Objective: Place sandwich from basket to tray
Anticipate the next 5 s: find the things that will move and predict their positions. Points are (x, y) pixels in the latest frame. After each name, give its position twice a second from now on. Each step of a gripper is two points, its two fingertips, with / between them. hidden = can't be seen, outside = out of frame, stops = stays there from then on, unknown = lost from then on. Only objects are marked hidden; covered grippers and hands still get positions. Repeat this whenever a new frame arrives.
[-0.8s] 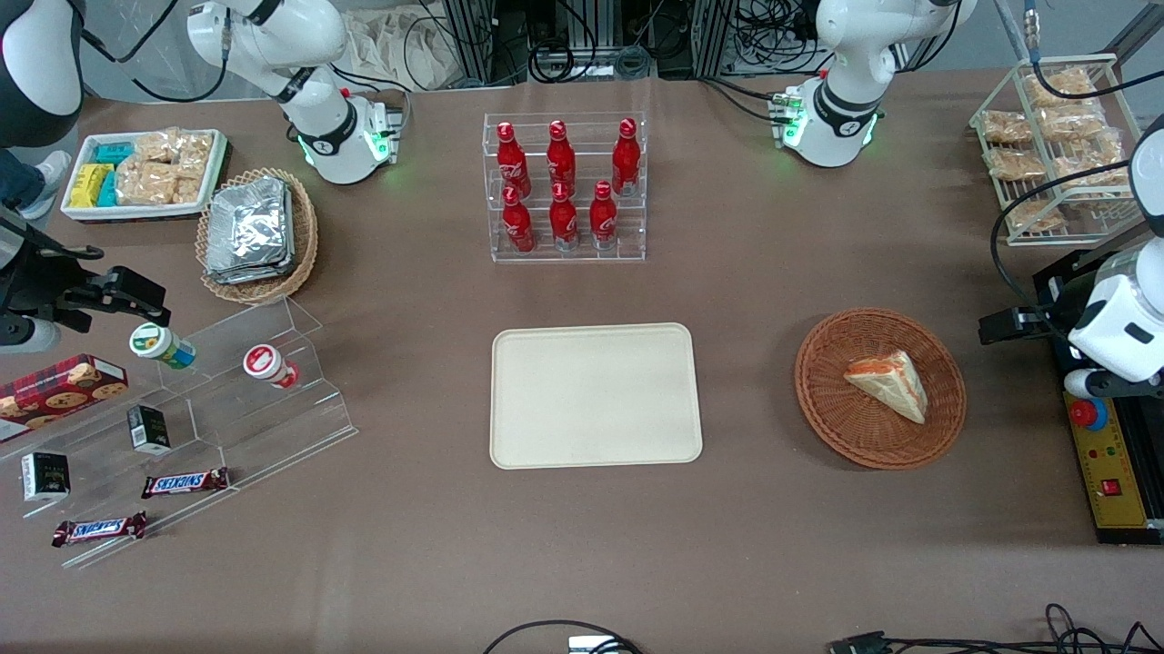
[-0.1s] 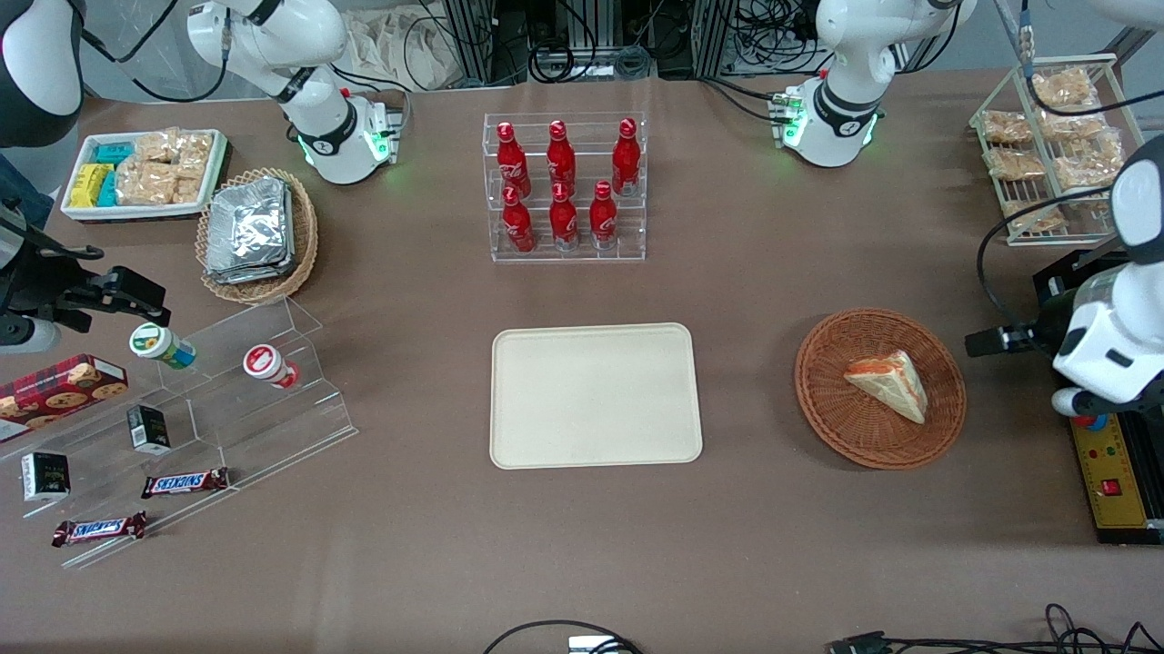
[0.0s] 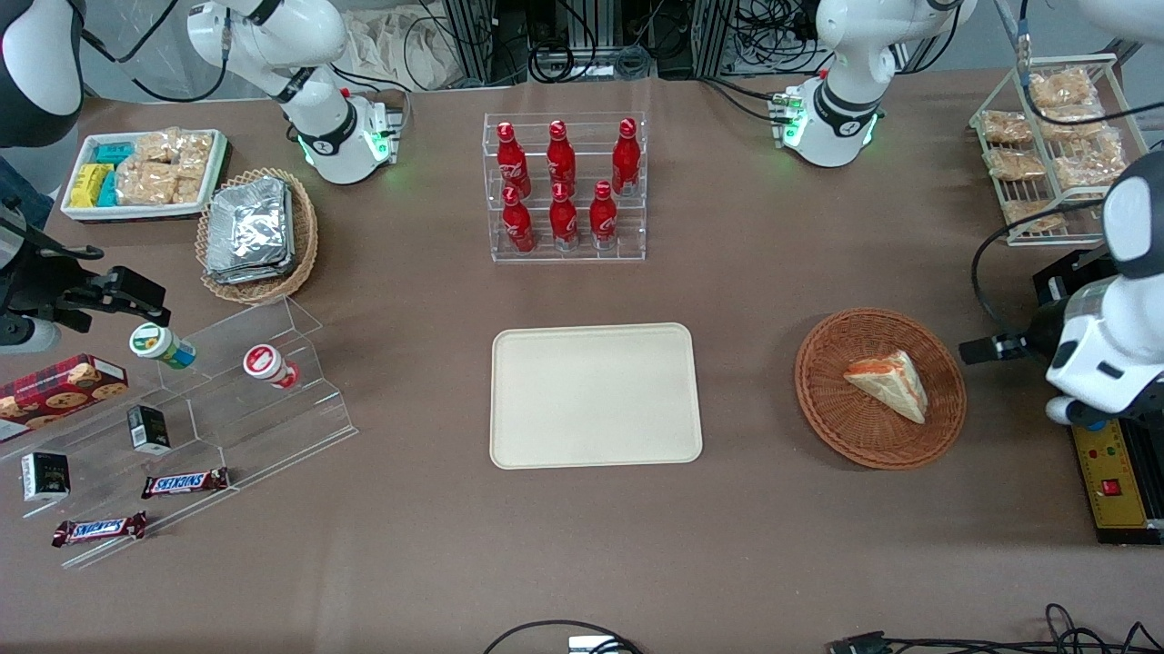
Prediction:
wrapped triangular sandwich: (889, 383) (889, 383) (889, 383) (891, 388) (892, 394) (904, 398) (874, 398) (762, 389) hidden hidden (660, 391)
right gripper: (960, 345)/(962, 360) (925, 391)/(928, 405) (900, 391)/(897, 412) (901, 389)/(895, 411) (902, 388)/(894, 409) (914, 389)/(905, 411) (876, 387)/(876, 410) (719, 383)/(741, 398) (658, 390)/(680, 392) (685, 382)/(704, 390) (712, 374)/(727, 387)

